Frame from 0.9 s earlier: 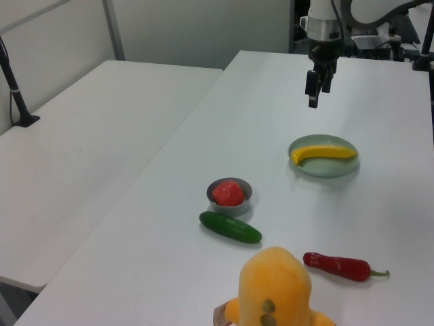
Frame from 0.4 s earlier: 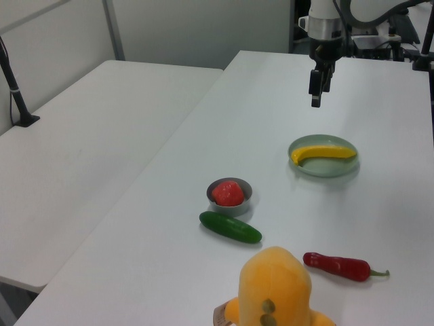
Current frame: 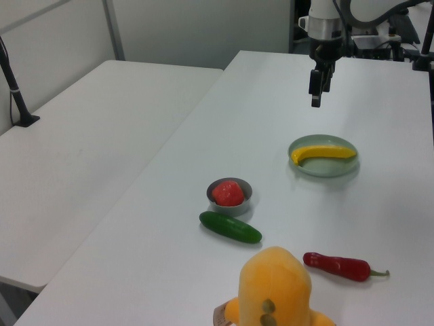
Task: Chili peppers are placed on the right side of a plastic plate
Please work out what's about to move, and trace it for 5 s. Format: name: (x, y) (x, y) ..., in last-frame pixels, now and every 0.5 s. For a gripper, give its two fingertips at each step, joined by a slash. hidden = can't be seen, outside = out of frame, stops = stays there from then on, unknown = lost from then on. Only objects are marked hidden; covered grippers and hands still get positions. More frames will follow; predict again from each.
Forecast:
red chili pepper: (342, 267) (342, 267) (342, 267) (342, 267) (342, 267) (342, 267) (342, 264) (333, 252) (329, 202) (320, 153) (319, 115)
gripper: (324, 93)/(315, 107) (321, 101)/(313, 113) (321, 120)/(315, 134) (333, 155)/(330, 173) (347, 206)/(345, 230) (343, 246)/(341, 276) (338, 254)/(338, 275) (331, 253)/(331, 264) (322, 203)/(321, 213) (317, 157)/(315, 166) (315, 112)/(312, 120)

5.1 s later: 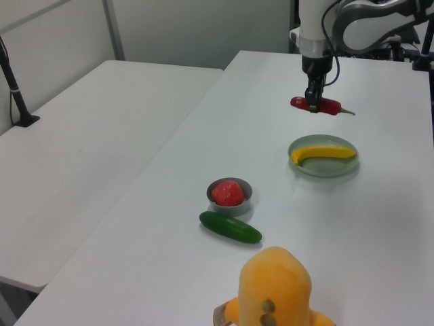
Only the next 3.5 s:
red chili pepper: (319, 106) (320, 107) (320, 117) (319, 124) (320, 128) stops
gripper: (316, 106)/(313, 113) (316, 105)/(313, 112) (316, 116)/(314, 122) (316, 122)/(314, 130) (317, 113)/(311, 132) (313, 99)/(304, 114) (318, 80)/(306, 92) (325, 86)/(314, 99)

